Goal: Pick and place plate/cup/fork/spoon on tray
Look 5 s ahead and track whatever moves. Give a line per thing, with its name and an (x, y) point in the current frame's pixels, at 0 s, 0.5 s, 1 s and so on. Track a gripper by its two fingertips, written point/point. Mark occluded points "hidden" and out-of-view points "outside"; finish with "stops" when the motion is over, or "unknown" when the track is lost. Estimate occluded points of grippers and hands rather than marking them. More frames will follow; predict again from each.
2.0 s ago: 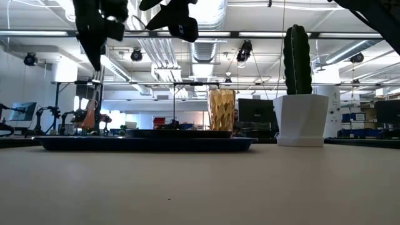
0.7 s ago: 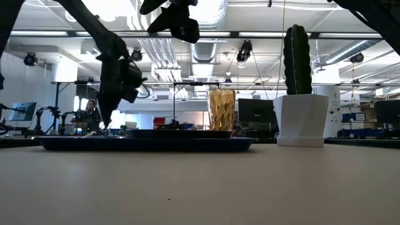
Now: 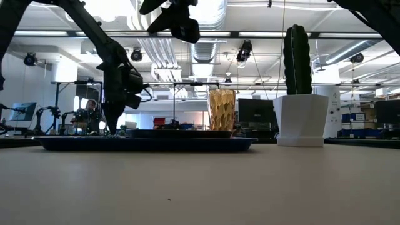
metal utensil with orange handle: (103, 136) (104, 136) (108, 134) (97, 127) (84, 123) (105, 134) (104, 134) (103, 136) hidden hidden hidden
robot's left gripper: (112, 131)/(112, 131) (117, 132)/(117, 132) (116, 130)/(116, 130) (117, 127)/(117, 127) (108, 140)/(108, 140) (114, 126)/(114, 126) (114, 125)/(114, 125) (112, 126)/(113, 125) (109, 126)/(114, 125) (105, 132)/(109, 130) (114, 132)/(120, 128)
robot's right gripper: (146, 9)/(150, 24) (146, 9)/(150, 24) (146, 9)/(150, 25) (146, 9)/(150, 25) (146, 9)/(150, 24) (145, 8)/(150, 24) (145, 6)/(150, 22) (145, 7)/(150, 22) (145, 6)/(150, 22) (145, 7)/(150, 22) (141, 2)/(146, 18)

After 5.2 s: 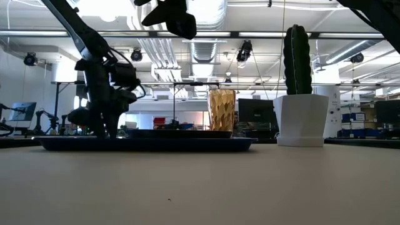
metal utensil with orange handle: hidden hidden hidden hidden hidden hidden (136, 131) (113, 121) (115, 130) hidden hidden
dark blue tray: (145, 144) (151, 144) (157, 144) (157, 144) (165, 144) (170, 144) stops
black plate: (179, 134) (185, 134) (191, 134) (193, 134) (199, 134) (203, 134) stops
gold faceted cup: (221, 113) (225, 113) (229, 113) (229, 113) (233, 114) stops
robot's left gripper: (105, 138)/(113, 135) (127, 133)/(135, 129) (129, 136)/(138, 131) (132, 136)/(140, 132) (139, 140)/(148, 136) (142, 142)/(145, 140) (150, 130)/(150, 130) (127, 117)/(128, 117) (128, 126)/(128, 126) (137, 134)/(137, 134) (133, 141)/(133, 141)
robot's right gripper: (141, 0)/(146, 17) (143, 0)/(146, 16) (147, 3)/(150, 19) outside/(151, 16) (155, 3)/(156, 19) outside/(155, 16) stops

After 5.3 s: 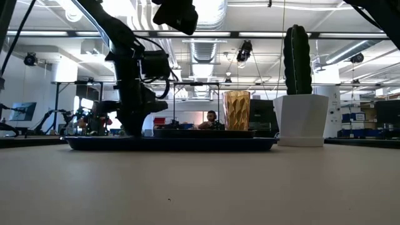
robot's left gripper: (136, 138)/(136, 138) (136, 135)/(139, 135) (136, 128)/(143, 128) (128, 79)/(133, 76) (108, 16)/(110, 8) (97, 11)/(99, 4) (123, 62)/(126, 57) (137, 108)/(142, 107) (144, 123)/(148, 123) (154, 127)/(158, 126) (152, 128)/(156, 128)
robot's right gripper: outside/(157, 16) outside/(157, 16) outside/(157, 16) (155, 22)/(157, 33) (125, 51)/(125, 51) (124, 64)/(124, 64) outside outside outside outside outside

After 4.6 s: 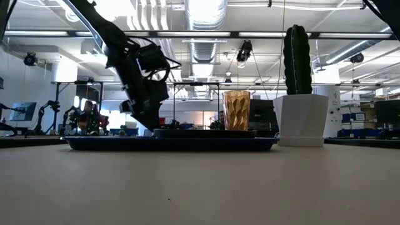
robot's left gripper: (154, 128)/(158, 128) (153, 127)/(157, 127) (154, 128)/(158, 127) (151, 130)/(154, 130) (143, 132)/(147, 133) (143, 136)/(146, 136) (144, 140)/(145, 140) (144, 139)/(145, 139) (145, 115)/(145, 114) (124, 120)/(125, 120) (136, 130)/(136, 130)

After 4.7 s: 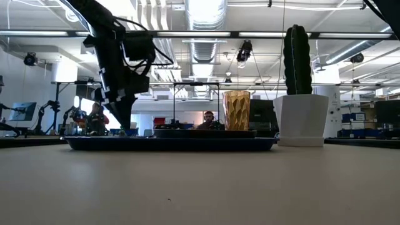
robot's left gripper: (126, 125)/(126, 125) (142, 132)/(143, 132) (154, 137)/(155, 137) (155, 134)/(155, 134) (152, 136)/(152, 136) (149, 135)/(149, 135) (153, 126)/(154, 126) (143, 75)/(143, 75) (108, 41)/(108, 40) (98, 47)/(98, 47) (98, 48)/(99, 47)
robot's right gripper: outside outside outside outside outside outside outside (175, 37)/(175, 37) (174, 99)/(174, 99) (176, 106)/(177, 106) (181, 119)/(181, 119)

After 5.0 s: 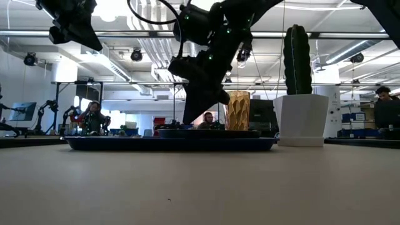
dark blue tray: (171, 144) (171, 144) (171, 144) (171, 144) (171, 144) (171, 144) (171, 144) (171, 144) (171, 144) (176, 145) (183, 147)
black plate: (209, 134) (203, 134) (196, 134) (194, 134) (194, 134) (194, 134) (194, 134) (194, 134) (194, 134) (198, 134) (207, 135)
gold faceted cup: (236, 114) (236, 114) (236, 114) (236, 114) (236, 114) (236, 114) (236, 114) (236, 114) (236, 114) (239, 113) (246, 112)
robot's left gripper: (98, 48)/(99, 47) (99, 48)/(99, 48) (98, 49)/(99, 48) (106, 53)/(107, 53) (143, 95)/(144, 95) (166, 106)/(167, 106) (164, 130)/(165, 130) (168, 126)/(169, 126) (165, 126)/(166, 126) (162, 138)/(163, 138) (169, 143)/(169, 143)
robot's right gripper: (181, 119)/(181, 119) (173, 124)/(173, 124) (160, 132)/(160, 132) (146, 90)/(146, 90) outside outside outside outside outside outside outside

